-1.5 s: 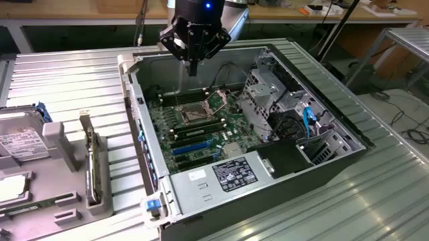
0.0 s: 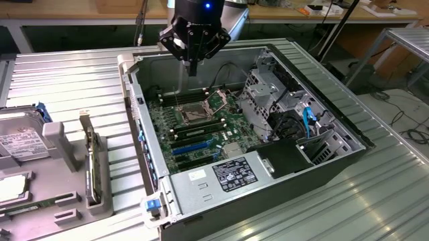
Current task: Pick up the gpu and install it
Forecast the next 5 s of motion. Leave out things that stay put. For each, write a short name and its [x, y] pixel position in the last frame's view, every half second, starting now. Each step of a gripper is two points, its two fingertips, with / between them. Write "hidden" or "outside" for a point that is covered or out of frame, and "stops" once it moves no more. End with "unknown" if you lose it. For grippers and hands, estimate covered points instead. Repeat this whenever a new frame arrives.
gripper: [191, 72]/[191, 72] [190, 73]/[190, 73] [190, 73]/[189, 73] [189, 73]/[189, 73] [188, 73]/[188, 73] [186, 73]/[186, 73] [184, 73]/[183, 73] [182, 74]/[182, 74] [178, 74]/[178, 74] [176, 74]/[176, 74] [174, 74]/[173, 75]

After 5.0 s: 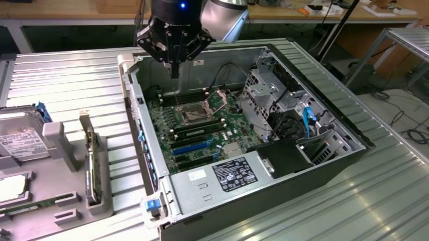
gripper: [174, 74]/[173, 75] [172, 75]/[171, 75] [169, 75]/[169, 75] [167, 75]/[167, 75] [165, 75]/[165, 75] [164, 76]/[163, 76] [162, 76]/[162, 76] [159, 76]/[159, 76] [156, 76]/[156, 76] [154, 77]/[154, 77] [151, 77]/[150, 77]

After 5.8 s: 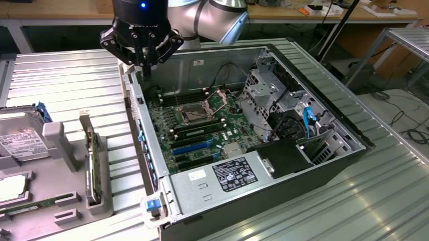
gripper: [147, 78]/[147, 78] [145, 78]/[145, 78] [142, 78]/[142, 78] [140, 78]/[140, 78] [138, 79]/[137, 79] [135, 79]/[135, 79] [133, 79]/[132, 79] [130, 80]/[129, 80] [128, 80]/[127, 80] [125, 80]/[124, 80] [122, 81]/[122, 81]

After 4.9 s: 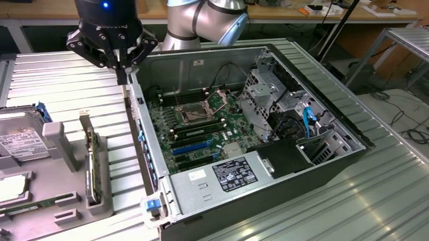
gripper: [122, 80]/[122, 80] [120, 81]/[119, 81] [116, 81]/[116, 81] [113, 82]/[113, 82] [111, 82]/[110, 82] [108, 82]/[108, 82] [106, 82]/[106, 82] [103, 83]/[102, 83] [100, 83]/[100, 83] [98, 83]/[98, 83] [96, 84]/[95, 84]

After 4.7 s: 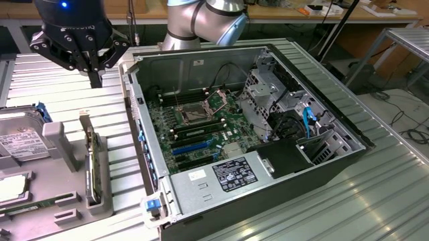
gripper: [97, 83]/[97, 83] [95, 84]/[94, 84] [93, 84]/[92, 84] [91, 84]/[90, 84] [89, 84]/[88, 85] [87, 85]/[87, 85] [85, 85]/[85, 85] [83, 85]/[83, 85] [81, 86]/[81, 86] [80, 86]/[79, 86] [78, 86]/[77, 86]

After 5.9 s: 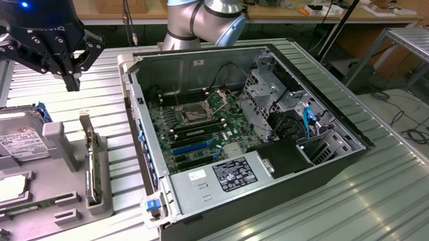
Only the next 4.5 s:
gripper: [74, 87]/[74, 87] [72, 87]/[72, 87] [72, 87]/[71, 87] [72, 87]/[71, 87] [73, 87]/[70, 87] [83, 86]/[59, 88] [84, 85]/[58, 88] [84, 85]/[58, 88] [88, 84]/[53, 87] [88, 84]/[53, 87]

